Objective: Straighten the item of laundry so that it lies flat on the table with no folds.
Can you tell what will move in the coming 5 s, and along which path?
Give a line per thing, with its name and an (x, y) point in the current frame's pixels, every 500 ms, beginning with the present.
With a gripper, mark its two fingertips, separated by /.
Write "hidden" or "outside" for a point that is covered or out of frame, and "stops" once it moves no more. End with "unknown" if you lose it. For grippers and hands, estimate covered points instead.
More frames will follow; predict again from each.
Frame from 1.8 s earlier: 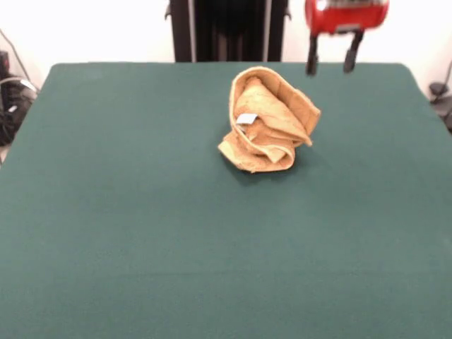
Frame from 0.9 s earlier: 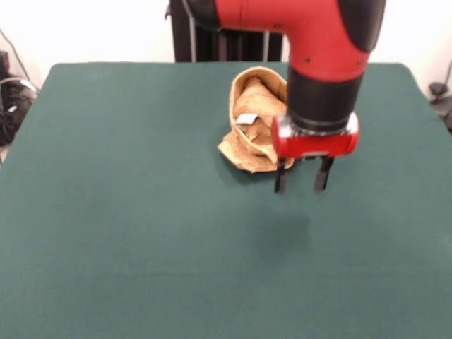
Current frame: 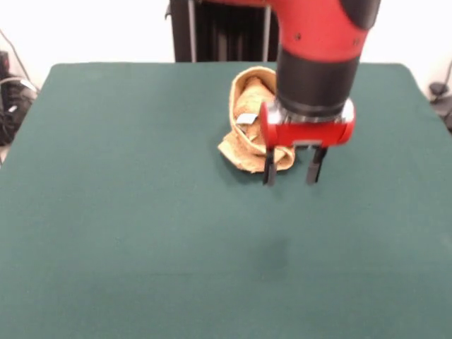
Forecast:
gripper: (313, 176)/(281, 176) (356, 102)/(320, 103) (342, 68)/(304, 69) (318, 67)/(282, 67) (313, 66)/(281, 66) (306, 84)/(275, 84) (309, 94)/(280, 93) (309, 102)/(280, 102) (305, 116)/(277, 116) (291, 117)/(291, 117) (299, 117)/(285, 117)

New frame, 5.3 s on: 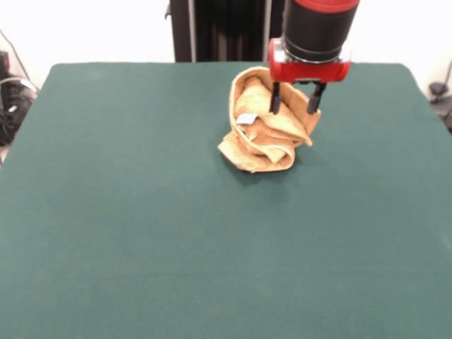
orange towel: (268, 121) (269, 120) (271, 119) (273, 115) (273, 116) (272, 119) (270, 123) (271, 122) (288, 102) (297, 88) (296, 99)
gripper: (309, 116)/(282, 116) (318, 104)/(291, 104) (320, 89)/(294, 88) (321, 78)/(295, 78) (319, 84)/(293, 84) (311, 104)/(287, 104) (295, 113)/(295, 113) (303, 105)/(303, 105) (327, 57)/(327, 57) (331, 24)/(331, 24) (309, 60)/(309, 60)

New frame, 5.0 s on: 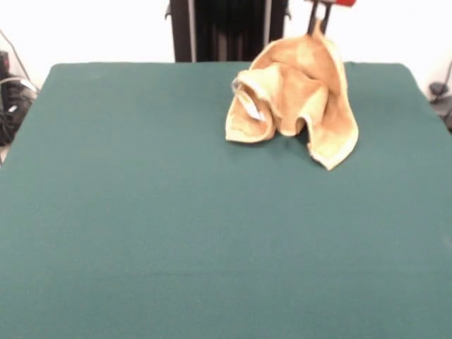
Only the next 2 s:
gripper: (312, 47)/(312, 47) (326, 78)/(326, 78) stops

